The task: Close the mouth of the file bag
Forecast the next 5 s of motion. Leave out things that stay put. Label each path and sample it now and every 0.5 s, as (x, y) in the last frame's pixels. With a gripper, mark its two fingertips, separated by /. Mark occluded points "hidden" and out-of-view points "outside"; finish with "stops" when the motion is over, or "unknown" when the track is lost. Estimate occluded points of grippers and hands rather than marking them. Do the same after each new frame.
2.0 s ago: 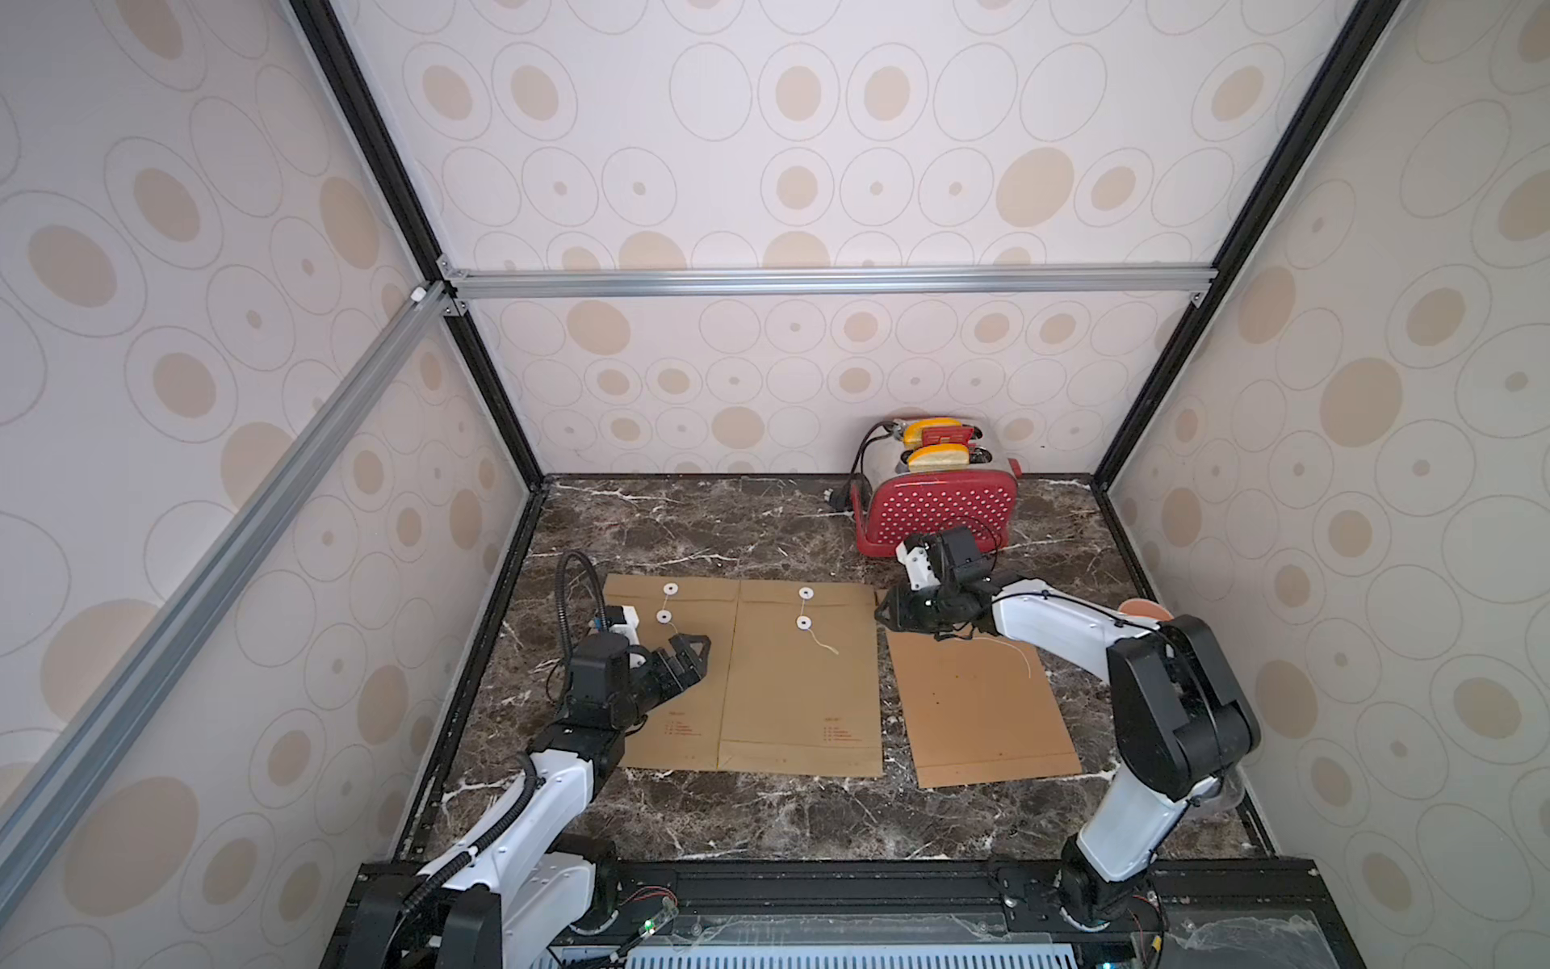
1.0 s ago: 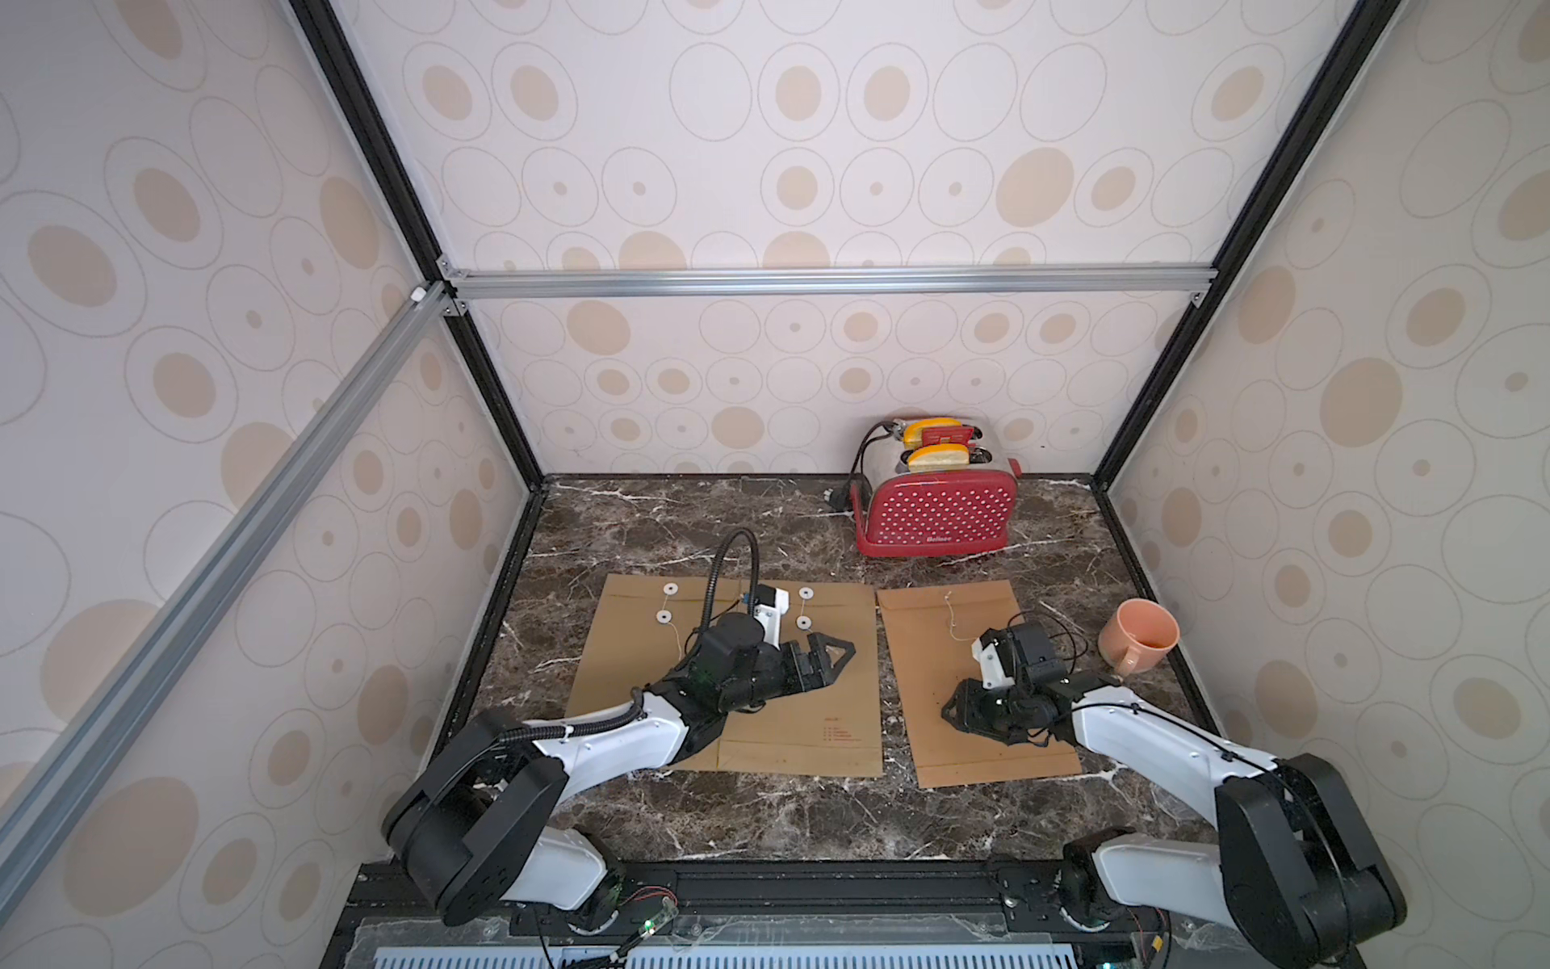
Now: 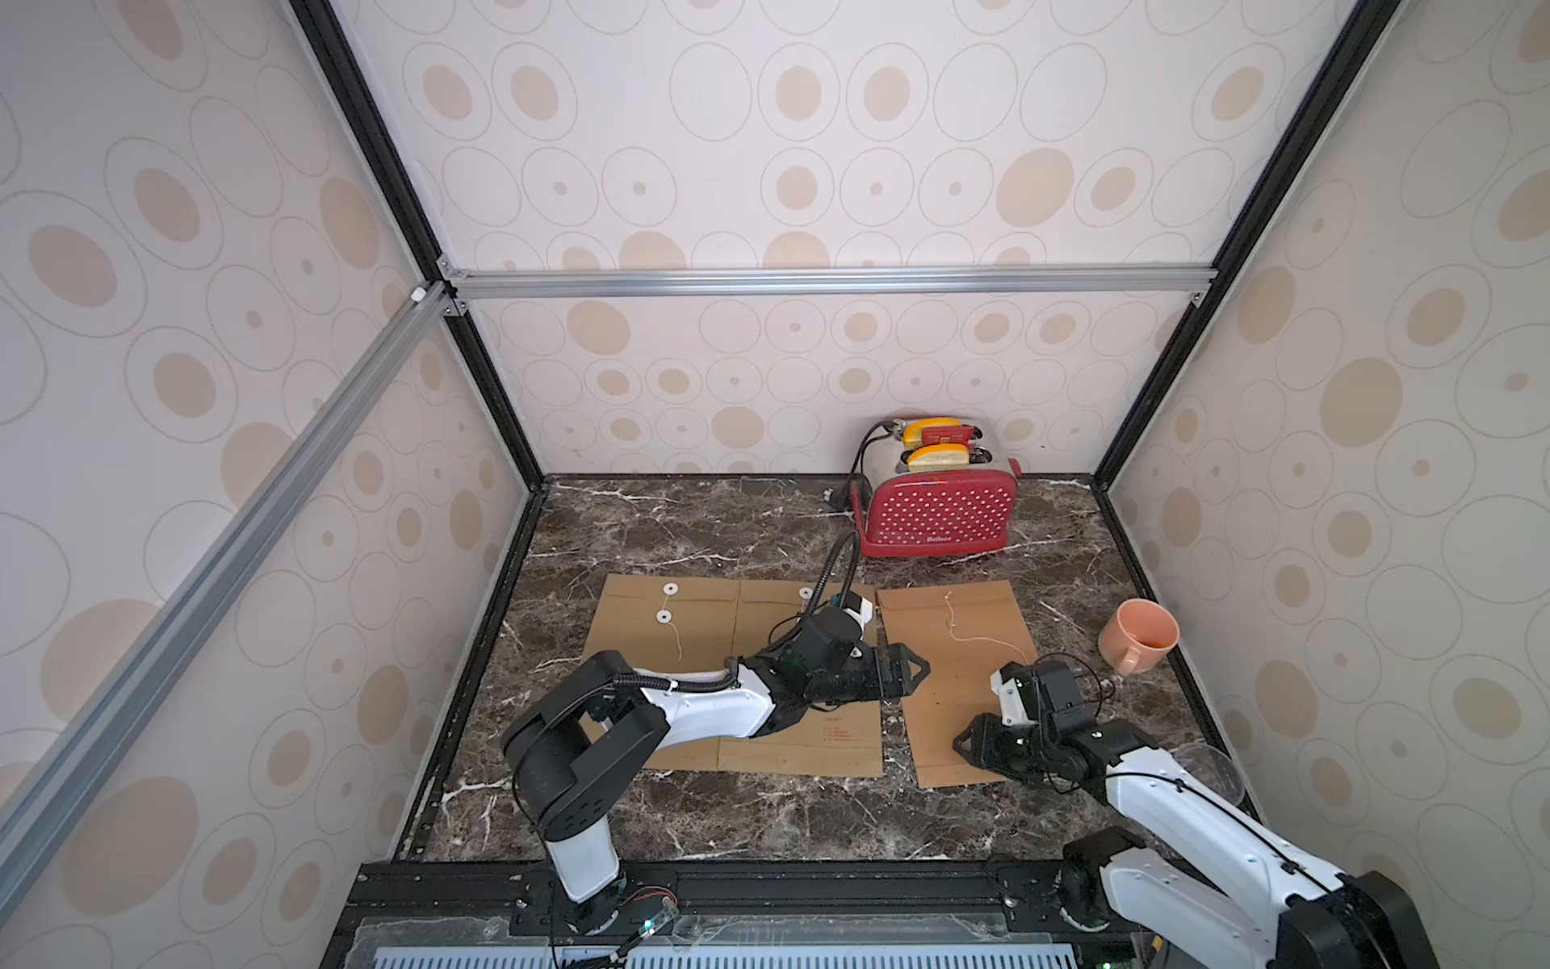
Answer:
brown paper file bag with string: (976, 683) (974, 681) (974, 679) (974, 675) (977, 672) (979, 674) (969, 668) (932, 630) (915, 617) (915, 626) (915, 634)
robot's left gripper: (878, 678)/(927, 669) (881, 685)/(933, 678) (888, 685)/(935, 679) (897, 682)/(936, 678) (907, 685)/(932, 682) (912, 687)/(918, 686) (912, 693)/(913, 693) (883, 639)/(885, 640) (811, 672)/(812, 675) (809, 687)/(811, 690) (809, 684)/(811, 687)
robot's right gripper: (955, 745)/(976, 753) (948, 744)/(968, 752) (961, 744)/(981, 752) (963, 737)/(984, 745) (963, 735)/(982, 743) (963, 735)/(982, 742) (980, 725)/(1000, 733) (1018, 644)/(1057, 648) (997, 588)/(1027, 577) (997, 562)/(1006, 551) (1004, 566)/(1004, 565)

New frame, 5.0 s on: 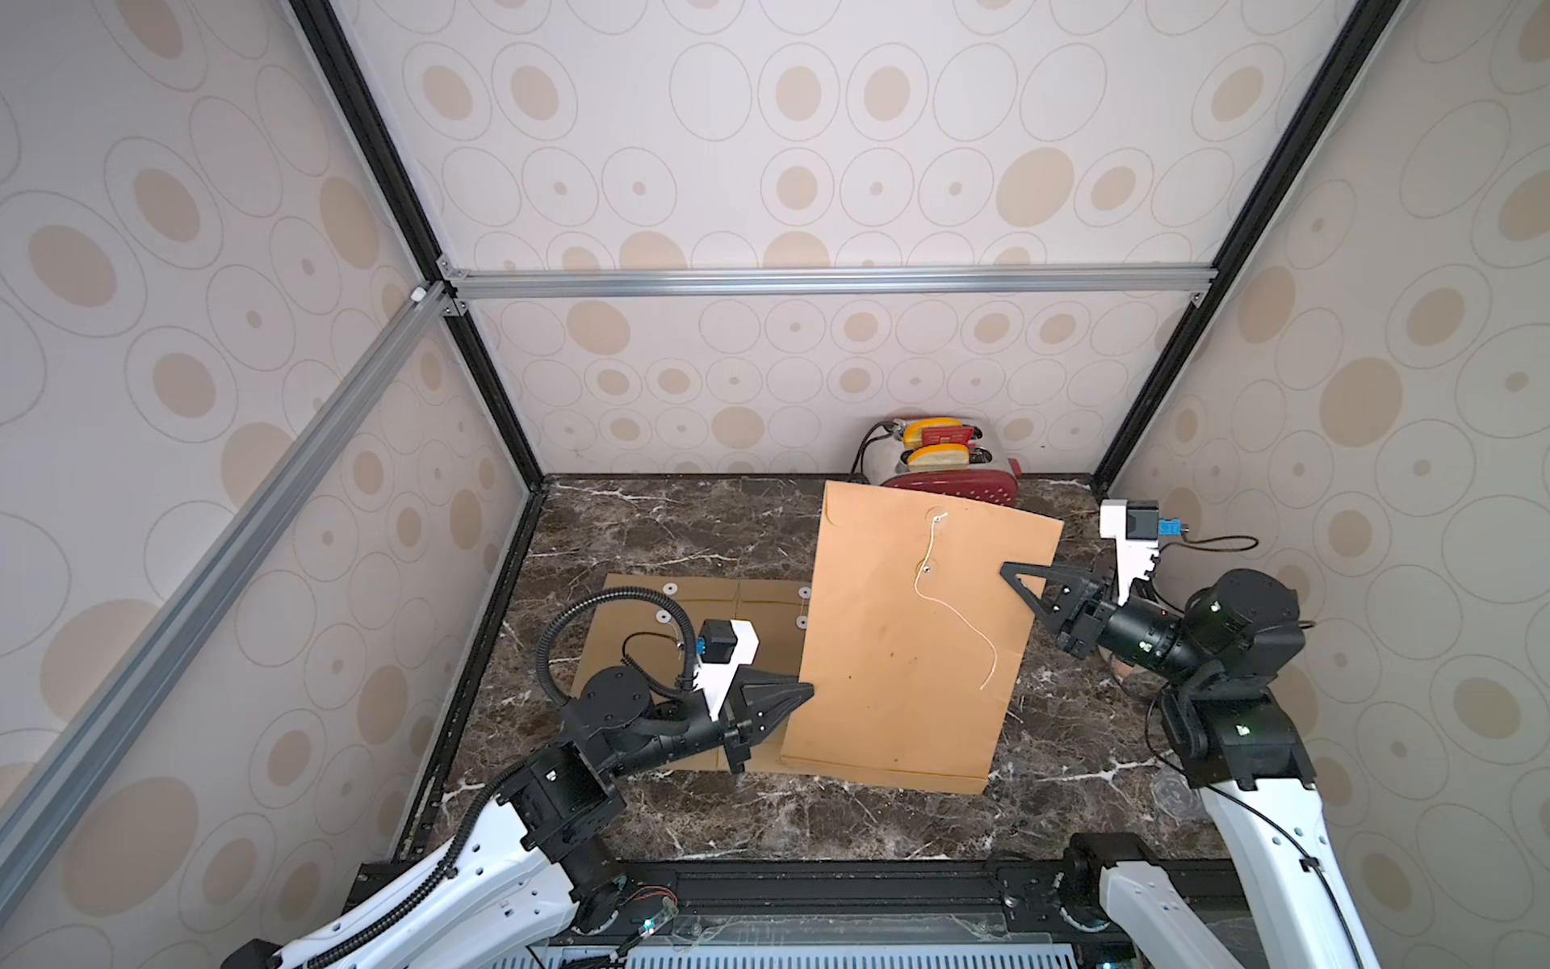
brown paper file bag with string: (915, 635) (916, 624) (917, 612) (912, 612) (903, 619) (899, 623) (899, 620) (900, 610) (894, 583) (886, 589) (879, 593)
robot's left gripper: (808, 681)/(812, 688) (772, 626)/(815, 678) (782, 585)/(815, 621) (799, 574)/(826, 612) (815, 569)/(825, 594) (821, 585)/(823, 591) (828, 587)/(828, 589) (831, 589)/(832, 591) (821, 564)/(822, 567) (823, 577)/(825, 580) (822, 583)/(823, 586)
robot's right gripper: (1004, 566)/(1004, 565) (997, 553)/(997, 553) (996, 552)/(996, 551) (997, 549)/(997, 548) (985, 545)/(985, 544) (982, 547)/(982, 546) (981, 548)/(981, 547) (980, 554)/(982, 548) (1005, 611)/(1026, 580) (1030, 651)/(1094, 602) (1007, 644)/(1051, 599)

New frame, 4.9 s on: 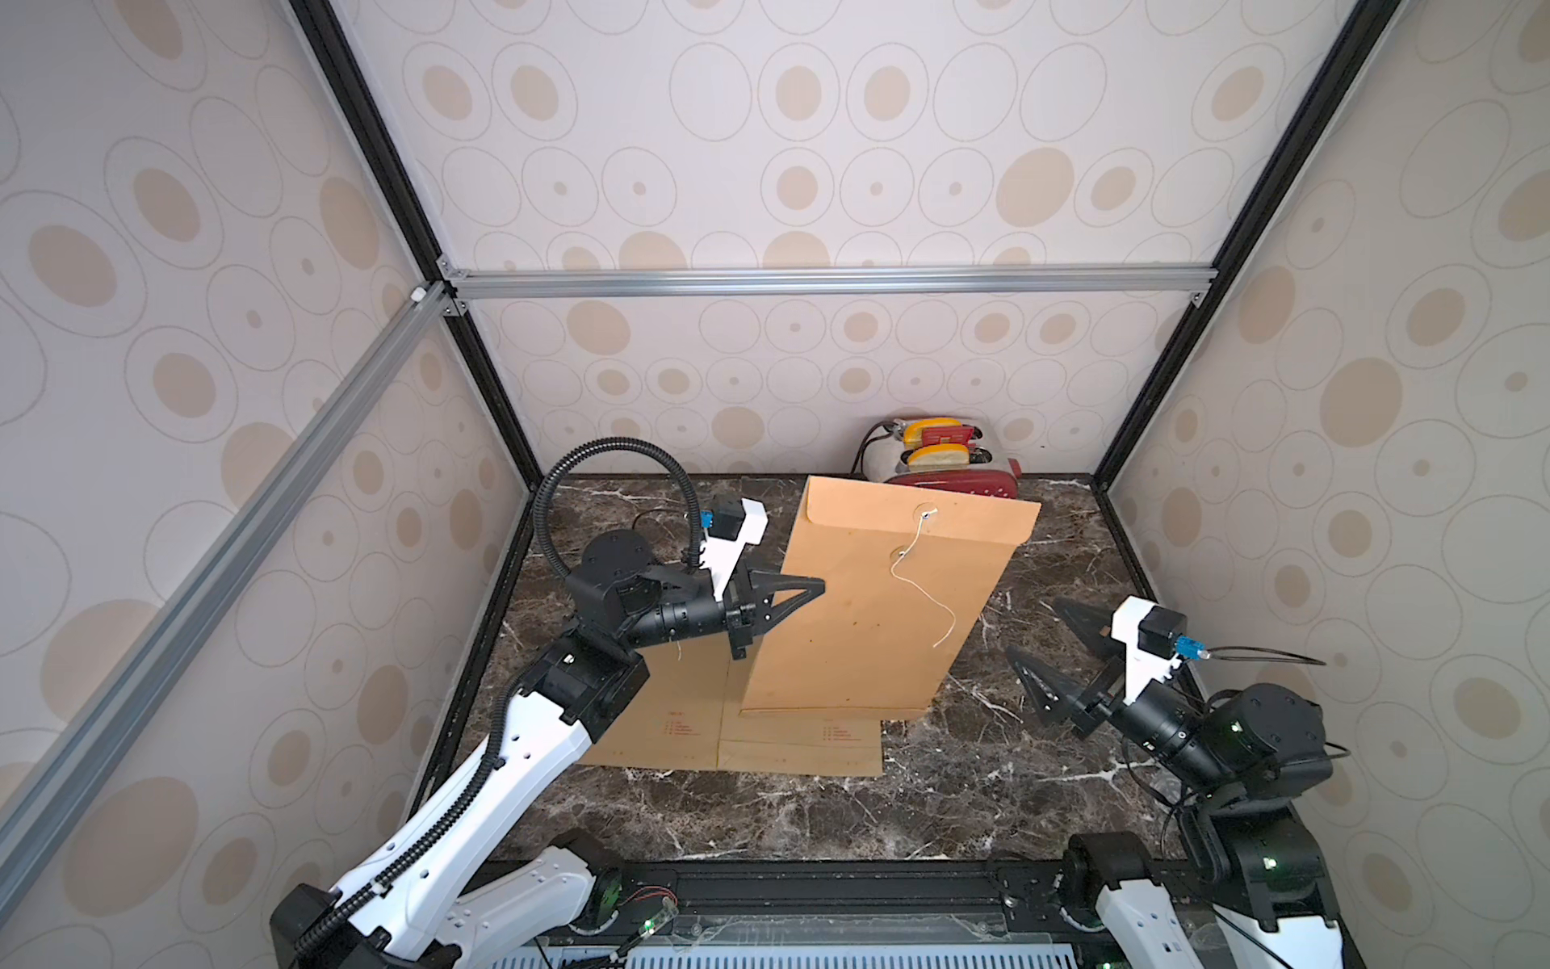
robot's right gripper: (1008, 644)/(1052, 601) (956, 647)/(987, 599) (933, 632)/(960, 593) (925, 617)/(946, 588) (925, 600)/(937, 586) (922, 585)/(928, 578) (923, 600)/(924, 599) (915, 645)/(915, 643) (924, 634)/(925, 633) (889, 590)/(908, 554) (881, 558)/(895, 523)

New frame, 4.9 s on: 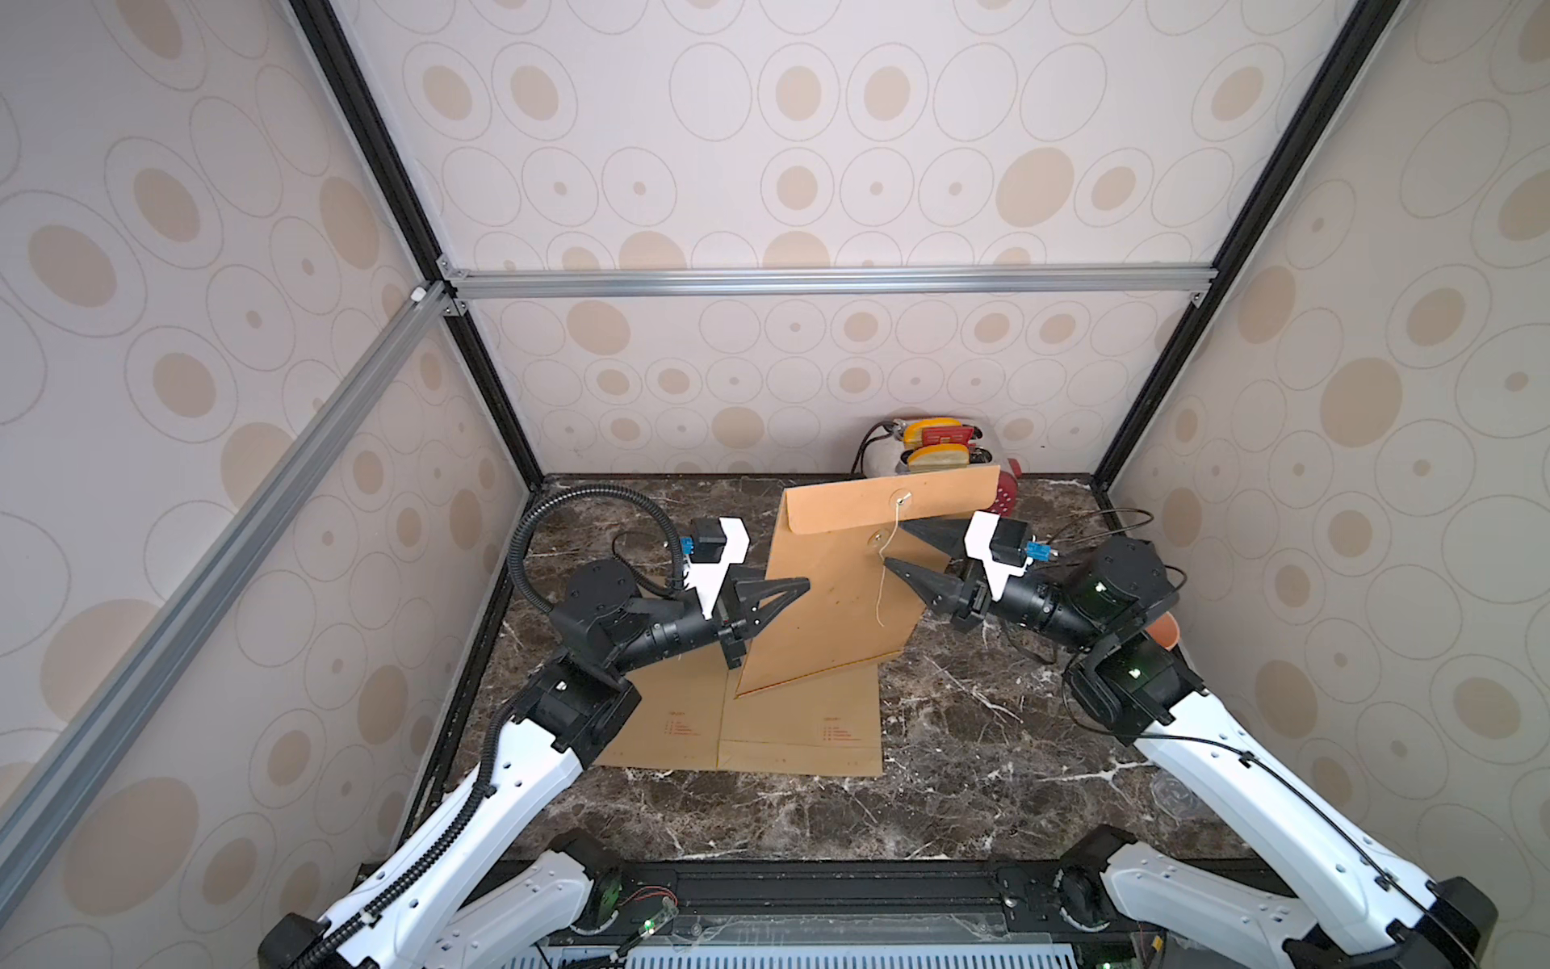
robot's right gripper: (886, 559)/(901, 523) (874, 564)/(883, 535) (866, 592)/(871, 568) (866, 623)/(869, 607) (867, 624)/(869, 613) (869, 620)/(869, 619) (891, 620)/(892, 619) (858, 629)/(858, 628) (833, 631)/(833, 629) stops

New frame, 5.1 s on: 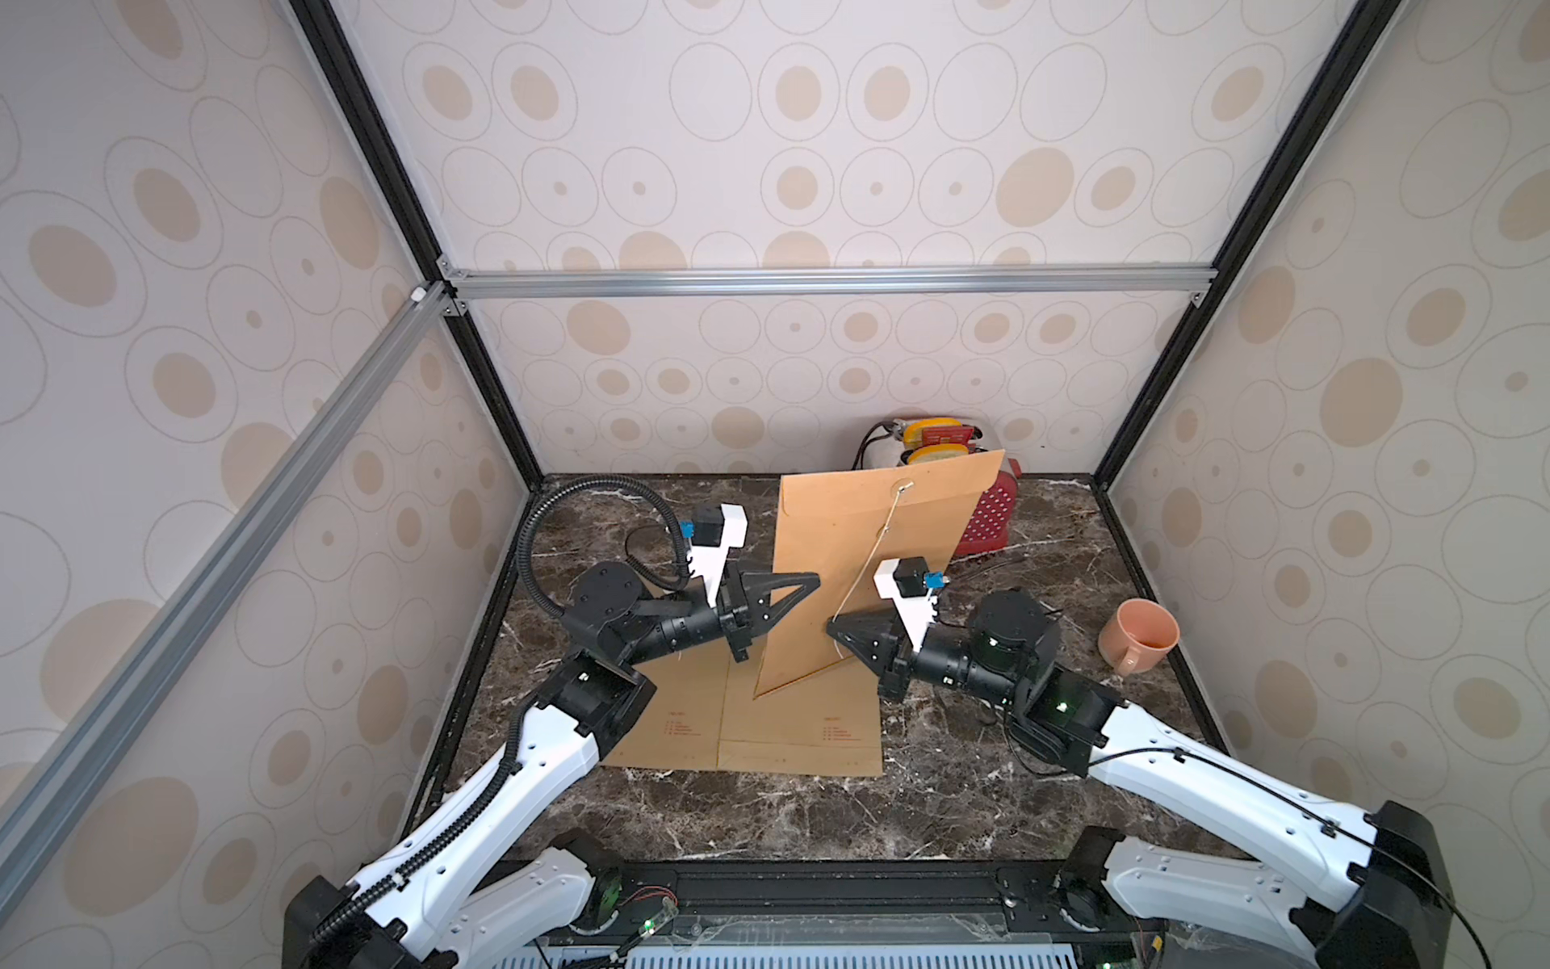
brown paper file bag with string: (860, 567) (857, 567) (863, 570) (869, 575) (872, 581) (872, 586) (862, 586) (862, 589) stops
robot's right gripper: (828, 626)/(829, 625) (821, 629)/(822, 628) (854, 621)/(854, 620) (900, 602)/(901, 601) (971, 556)/(972, 555) (978, 546)/(979, 545) (982, 530)/(983, 529) (970, 490)/(972, 489) (945, 488)/(946, 487) (877, 494)/(878, 493) (850, 505)/(851, 503)

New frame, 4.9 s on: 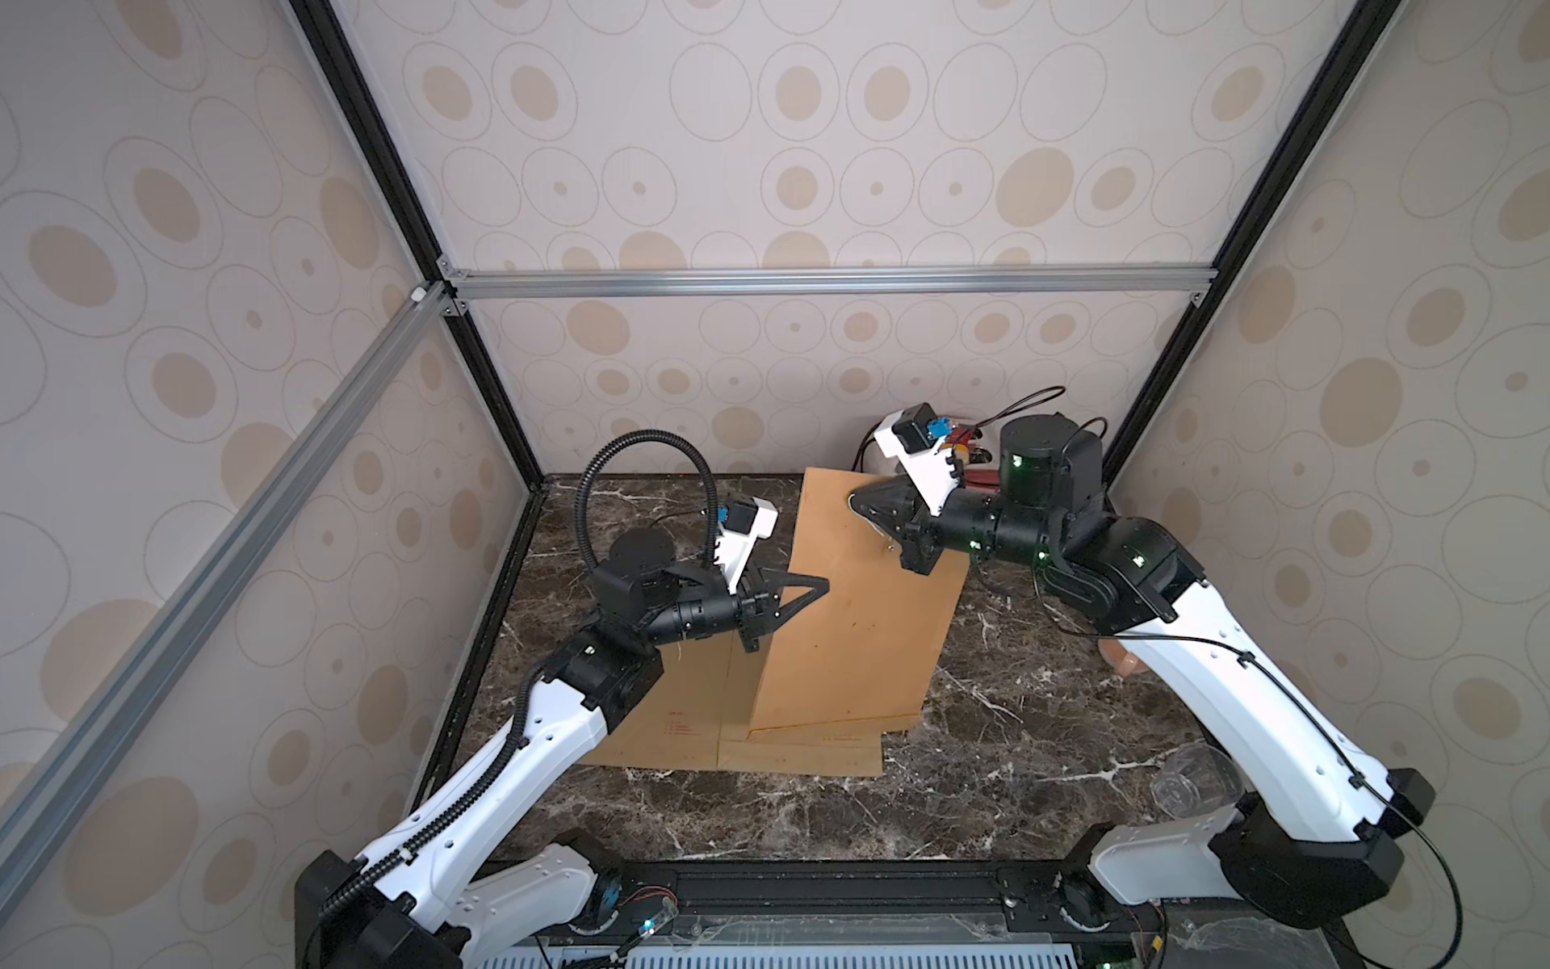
robot's right gripper: (851, 501)/(852, 500) (830, 541)/(831, 540) (861, 562)/(862, 561) (893, 601)/(894, 600) (901, 610)/(902, 610) (941, 584)/(942, 584) (968, 529)/(970, 528) (970, 530)/(971, 529) (959, 509)/(960, 508) (940, 502)/(941, 501) (918, 509)/(919, 508)

